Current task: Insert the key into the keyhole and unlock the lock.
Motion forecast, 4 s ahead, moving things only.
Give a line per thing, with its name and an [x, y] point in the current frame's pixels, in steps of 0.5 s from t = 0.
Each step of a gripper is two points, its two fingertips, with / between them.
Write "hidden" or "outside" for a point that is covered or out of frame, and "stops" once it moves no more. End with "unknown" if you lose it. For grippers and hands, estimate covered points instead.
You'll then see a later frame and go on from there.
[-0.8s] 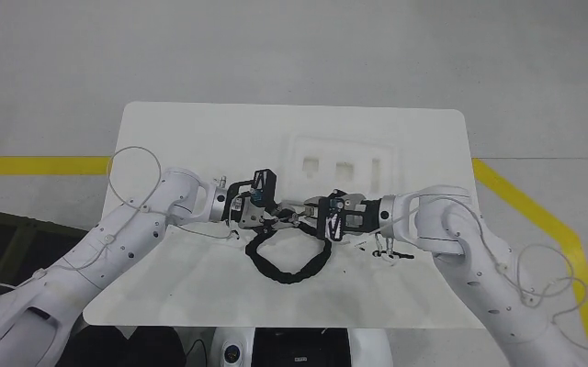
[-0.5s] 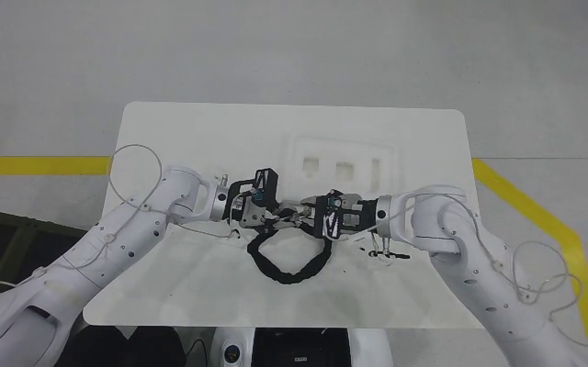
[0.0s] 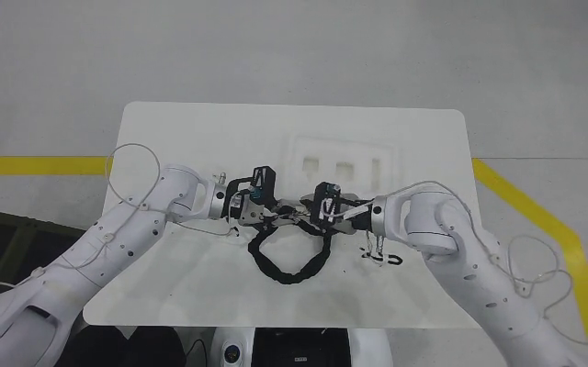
black fabric-covered chain lock: [289, 249] [288, 248] [286, 234] [284, 221] [279, 220] stops
small metal key with ring: [300, 212] [300, 210] [286, 188] [273, 165] [266, 167] [272, 164] stops
robot's left gripper: [295, 215]/[295, 217] [294, 215]/[294, 216] [293, 214]/[293, 215] [262, 173]/[263, 174] [248, 168]/[250, 175] [232, 122]/[257, 169] [184, 63]/[231, 107] [180, 60]/[226, 107] [180, 60]/[226, 107]
robot's right gripper: [298, 216]/[300, 207] [298, 211]/[301, 204] [292, 219]/[304, 199] [315, 216]/[340, 173] [342, 194]/[373, 153] [365, 168]/[402, 130] [393, 137]/[442, 99] [401, 128]/[453, 88] [401, 128]/[453, 88]

